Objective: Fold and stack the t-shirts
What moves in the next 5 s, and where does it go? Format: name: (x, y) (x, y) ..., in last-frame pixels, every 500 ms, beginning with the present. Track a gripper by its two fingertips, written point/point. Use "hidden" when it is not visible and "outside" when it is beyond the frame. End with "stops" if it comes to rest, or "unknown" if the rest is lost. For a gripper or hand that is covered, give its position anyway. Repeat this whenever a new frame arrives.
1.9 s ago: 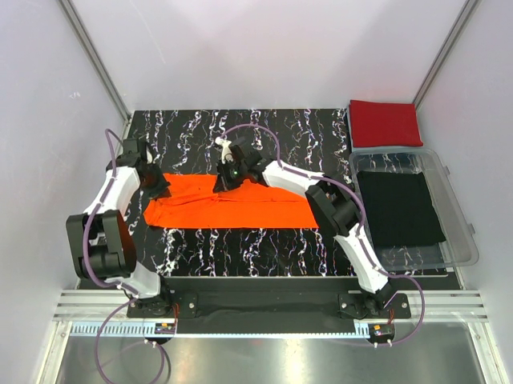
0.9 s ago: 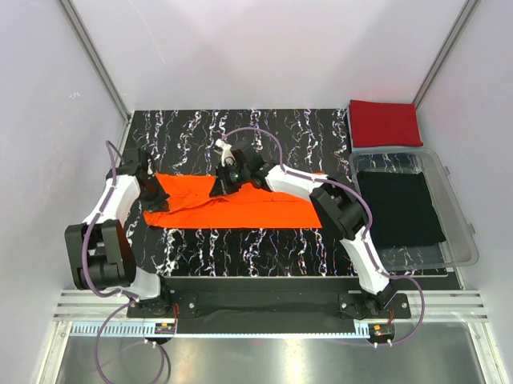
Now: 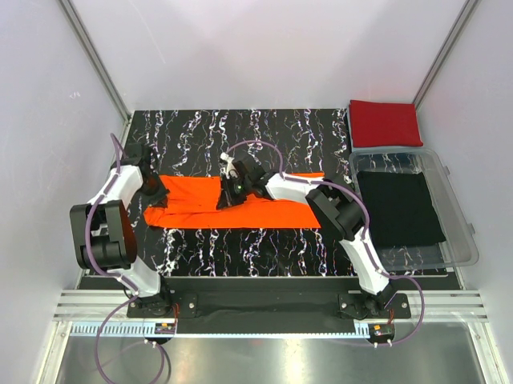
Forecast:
orange t-shirt: (241, 202) (241, 202) (241, 202) (246, 199) (251, 196) stops
robot's left gripper: (165, 205)/(165, 205) (153, 189)/(156, 187) (158, 187)/(162, 185) (151, 185)/(154, 183) (151, 179)/(154, 177) (161, 162)/(164, 160) (172, 174)/(175, 173) (169, 169)/(174, 166) (173, 200)/(181, 196) (175, 208)/(181, 204) (170, 205)/(179, 200)
robot's right gripper: (219, 208)/(219, 208) (223, 202)/(225, 202) (237, 192)/(239, 192) (263, 189)/(265, 189) (272, 186)/(274, 187) (272, 180)/(274, 180) (288, 184)/(290, 185) (288, 183)/(291, 183) (230, 181)/(235, 181) (217, 188)/(223, 187) (216, 189)/(221, 188)

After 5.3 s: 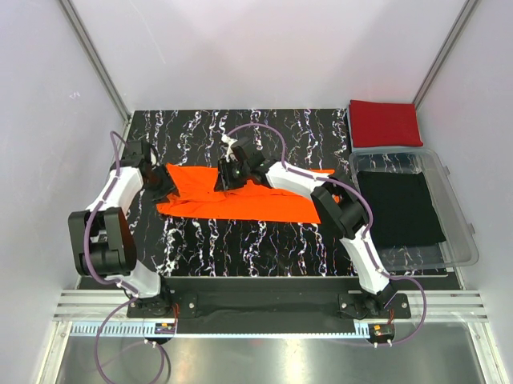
robot's left gripper: (170, 200)/(178, 195) (175, 204)/(182, 200) (182, 203)/(182, 203) (180, 206)/(180, 206) (180, 209)/(180, 209) (178, 212)/(179, 212) (170, 197)/(175, 195) (176, 202)/(181, 200) (174, 203)/(179, 201) (175, 198)/(180, 195) (175, 163)/(175, 163)
robot's right gripper: (216, 190)/(221, 188) (218, 195)/(224, 194) (221, 197)/(226, 195) (226, 197)/(226, 197) (226, 192)/(226, 192) (226, 194)/(226, 194) (226, 198)/(229, 197) (218, 197)/(218, 197) (223, 199)/(223, 199) (229, 198)/(229, 198) (231, 188)/(231, 188)

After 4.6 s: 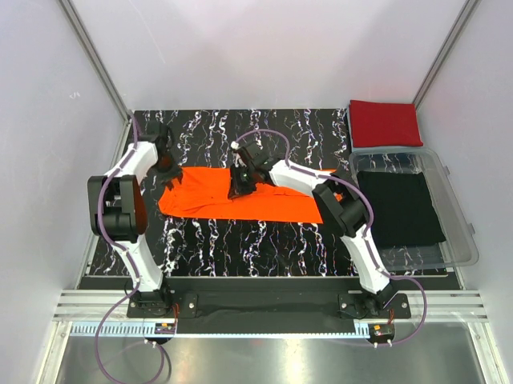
orange t-shirt: (252, 194) (252, 194) (252, 194) (252, 194) (252, 194) (252, 194) (252, 191) (251, 185) (251, 180) stops
robot's left gripper: (174, 185)/(179, 182) (174, 168)/(174, 168) (169, 166)/(169, 166) (167, 170)/(167, 170) (165, 171)/(165, 171) (172, 161)/(172, 161) (171, 170)/(171, 170) (169, 167)/(169, 167) (184, 136)/(184, 136) (185, 130)/(185, 129) (202, 154)/(202, 153)
robot's right gripper: (230, 197)/(230, 197) (240, 185)/(240, 185) (286, 171)/(286, 171) (305, 171)/(305, 171) (321, 172)/(321, 172) (322, 172)/(322, 172) (325, 172)/(325, 172) (327, 171)/(327, 171) (331, 161)/(331, 161) (330, 174)/(330, 174) (334, 181)/(334, 181)

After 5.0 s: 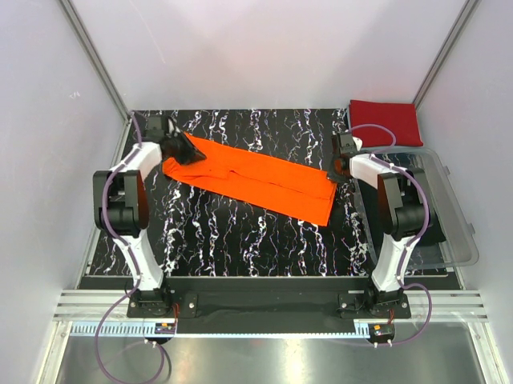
robot's left gripper: (204, 158)/(205, 157) (192, 178)/(192, 177) (161, 171)/(161, 171) (168, 171)/(168, 171) (164, 168)/(164, 168) (163, 166)/(165, 164) (156, 167)/(161, 164) (162, 178)/(168, 175) (161, 164)/(165, 162) (159, 161)/(162, 159) (162, 169)/(167, 167)
robot's right gripper: (334, 181)/(334, 181) (329, 168)/(331, 168) (313, 178)/(313, 178) (310, 207)/(310, 207) (317, 215)/(317, 215) stops

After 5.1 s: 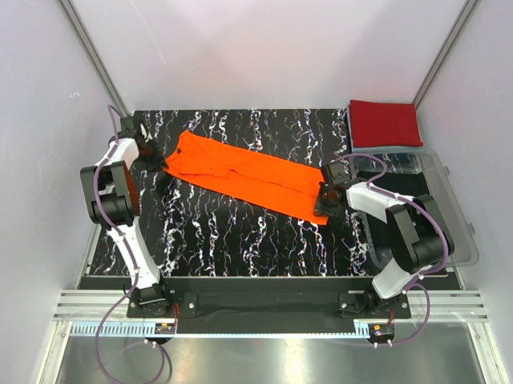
orange t-shirt: (251, 178) (251, 177) (251, 177) (250, 175) (249, 173) (248, 172) (249, 173) (249, 174) (251, 175) (248, 172) (246, 169)
robot's left gripper: (162, 169)/(167, 167) (163, 169)/(166, 168) (163, 169)/(166, 167) (161, 161)/(161, 161) (161, 160)/(161, 160) (159, 152)/(159, 152) (151, 148)/(154, 147) (161, 146)/(165, 145) (186, 158)/(189, 157) (187, 163)/(191, 160) (178, 143)/(182, 141)
robot's right gripper: (316, 214)/(316, 214) (316, 213)/(316, 213) (316, 213)/(316, 213) (316, 212)/(316, 212) (315, 211)/(315, 211) (315, 211)/(315, 211) (312, 210)/(312, 210) (317, 214)/(317, 214) (322, 218)/(322, 218) (324, 221)/(324, 221) (320, 189)/(322, 189)

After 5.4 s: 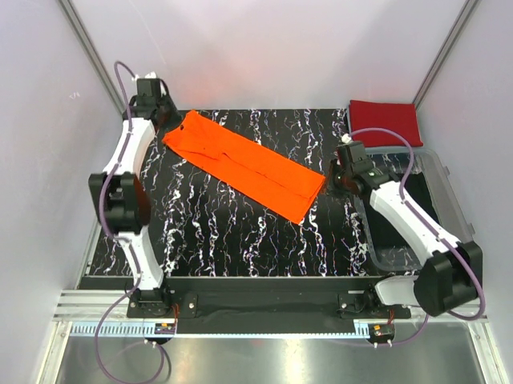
orange t-shirt: (244, 166) (244, 166) (244, 166) (239, 178) (234, 191) (232, 194) (232, 194) (232, 194) (236, 194) (244, 192) (248, 191)
robot's left gripper: (177, 121)/(181, 119) (252, 167)/(252, 167) (276, 197)/(276, 197) (263, 211)/(263, 211) (222, 244)/(222, 244) (192, 194)/(192, 194) (199, 158)/(199, 158) (198, 159)/(198, 159) (201, 156)/(201, 156) (222, 148)/(222, 148) (227, 150)/(232, 148)
robot's right gripper: (324, 191)/(326, 192) (328, 195)/(331, 196) (330, 206)/(333, 207) (330, 212)/(333, 213) (306, 223)/(314, 225) (295, 238)/(302, 239) (292, 239)/(299, 240) (292, 237)/(296, 238) (293, 241)/(293, 241) (286, 249)/(286, 249) (281, 256)/(281, 256)

